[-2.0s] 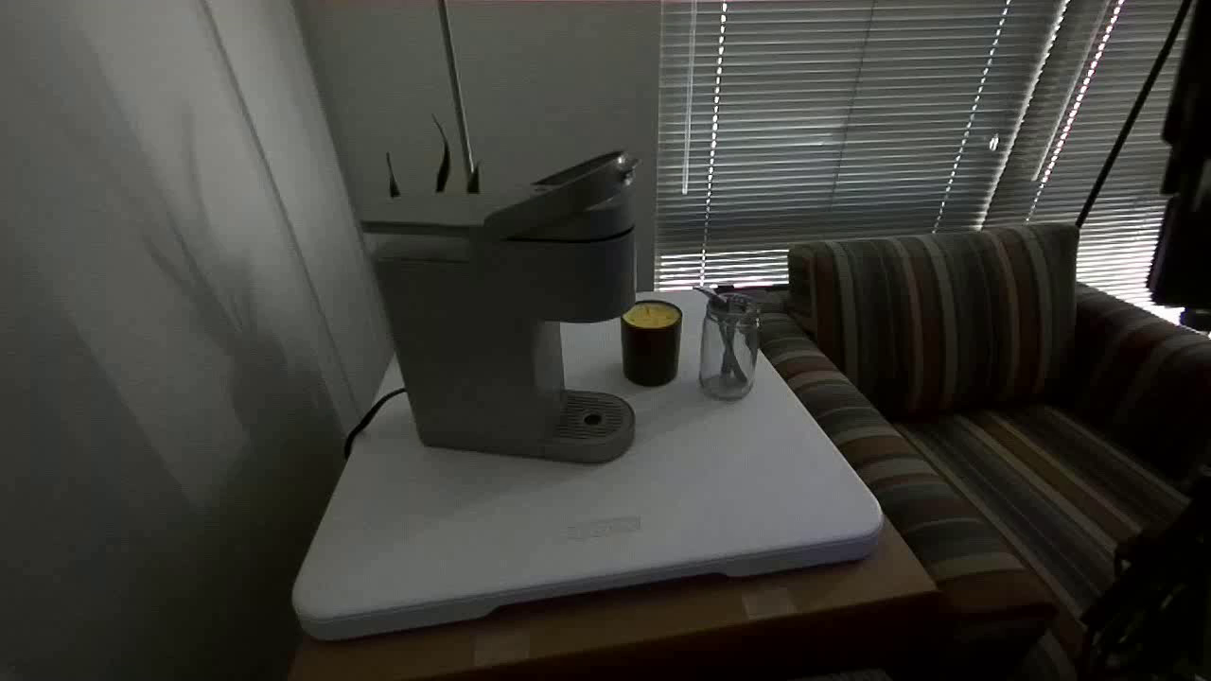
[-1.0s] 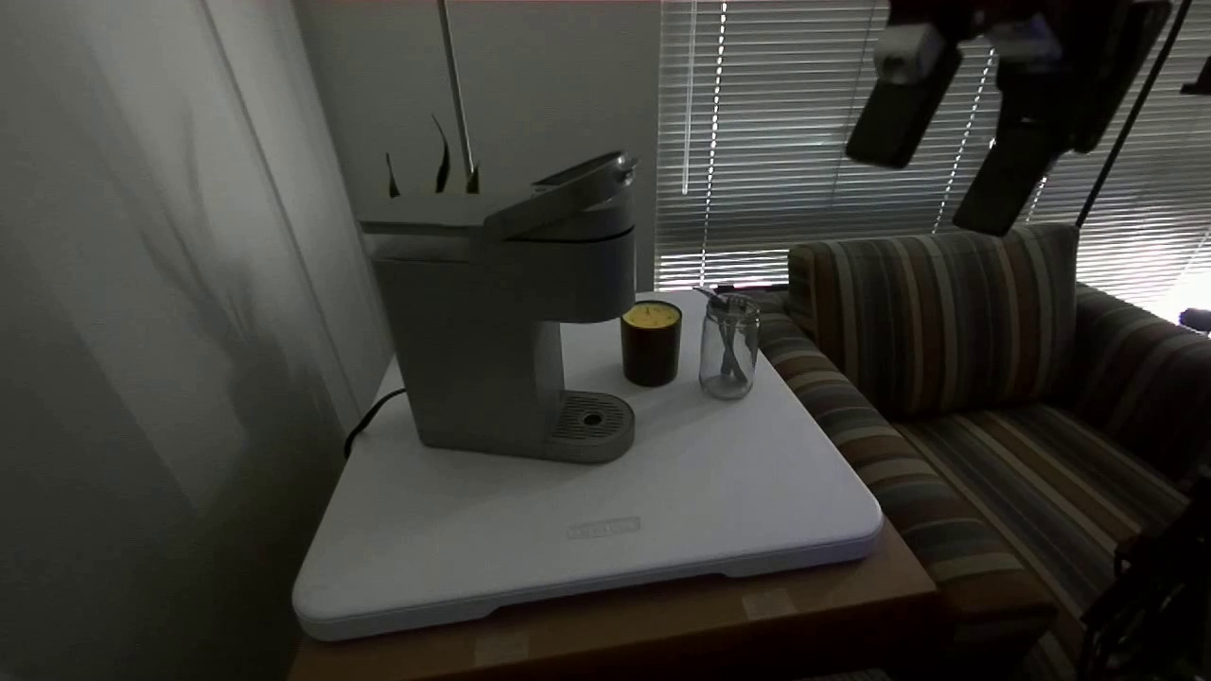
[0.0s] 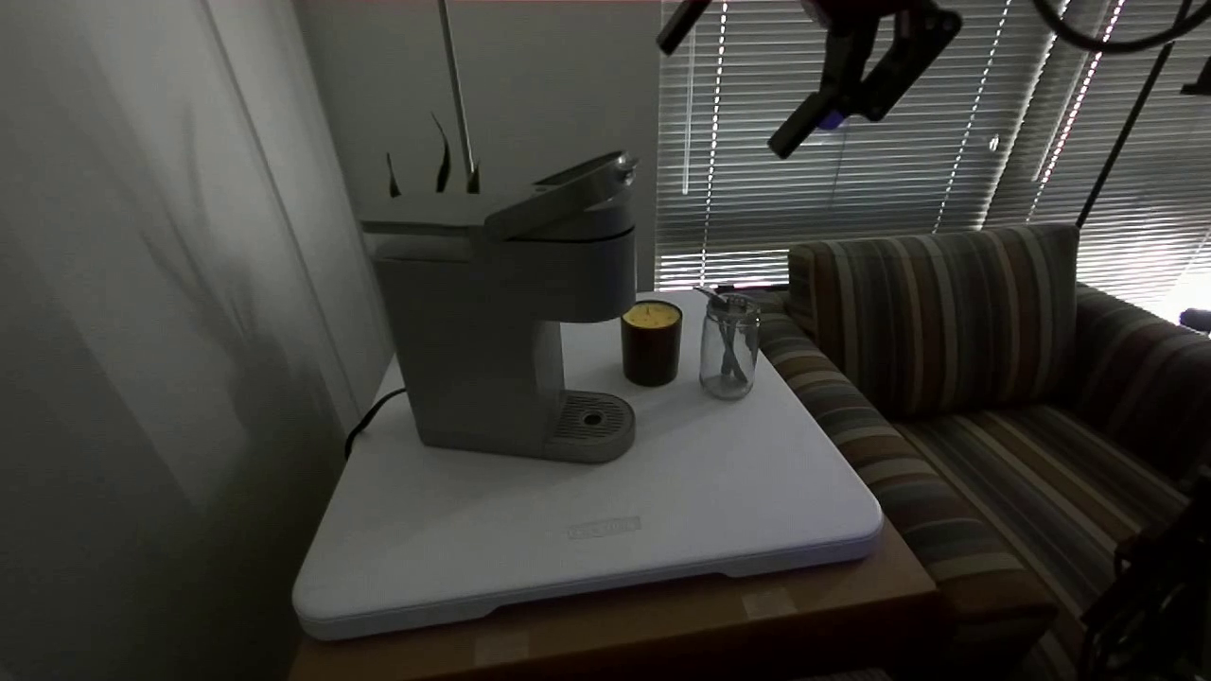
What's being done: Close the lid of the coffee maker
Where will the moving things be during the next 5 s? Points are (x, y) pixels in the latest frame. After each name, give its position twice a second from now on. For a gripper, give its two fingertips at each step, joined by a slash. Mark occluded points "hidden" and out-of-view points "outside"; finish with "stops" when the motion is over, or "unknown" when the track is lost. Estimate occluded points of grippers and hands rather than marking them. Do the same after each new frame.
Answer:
black robot gripper: (664, 47)/(778, 151) (657, 13)/(761, 114) (585, 0)/(685, 49) (523, 40)/(603, 115) (562, 72)/(590, 102) (619, 114)/(624, 120) (627, 112)/(631, 120) (612, 119)/(616, 129) (616, 157)/(619, 168) (641, 164)/(645, 175) (648, 143)/(654, 155)

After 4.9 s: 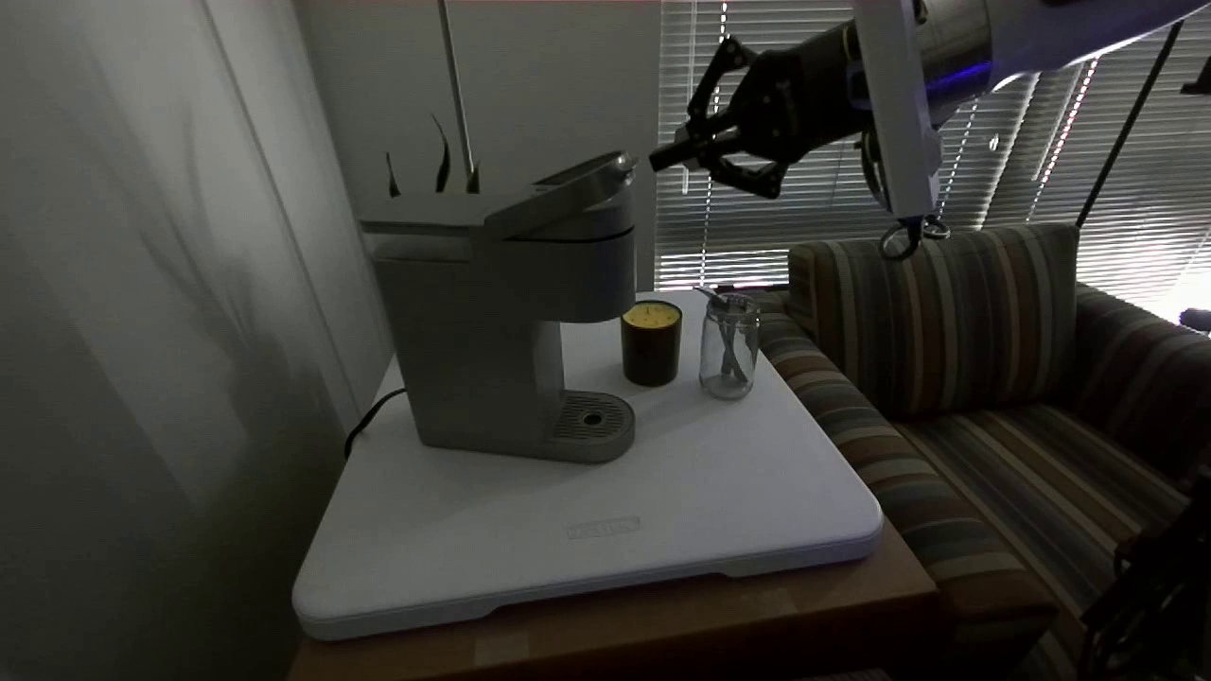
black robot gripper: (649, 157)/(655, 168) (646, 109)/(650, 122) (626, 123)/(632, 134) (633, 143)/(638, 154) (637, 152)/(640, 163) (634, 143)/(637, 155) (628, 139)/(632, 150) (618, 141)/(623, 152) (608, 143)/(614, 155) stops

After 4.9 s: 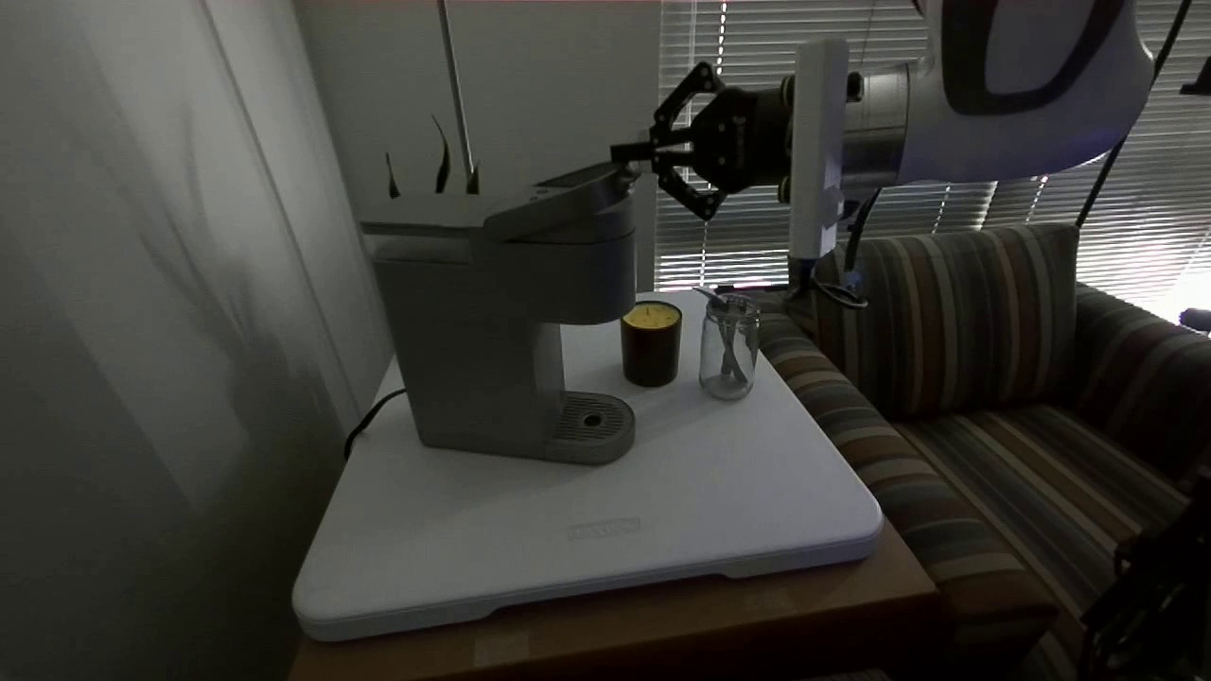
black robot gripper: (611, 148)/(611, 159) (610, 155)/(610, 167) (614, 181)/(616, 192) (617, 186)/(620, 197) (618, 174)/(623, 185) (619, 162)/(626, 173) (637, 213)/(647, 223) (683, 219)/(695, 228) outside outside outside

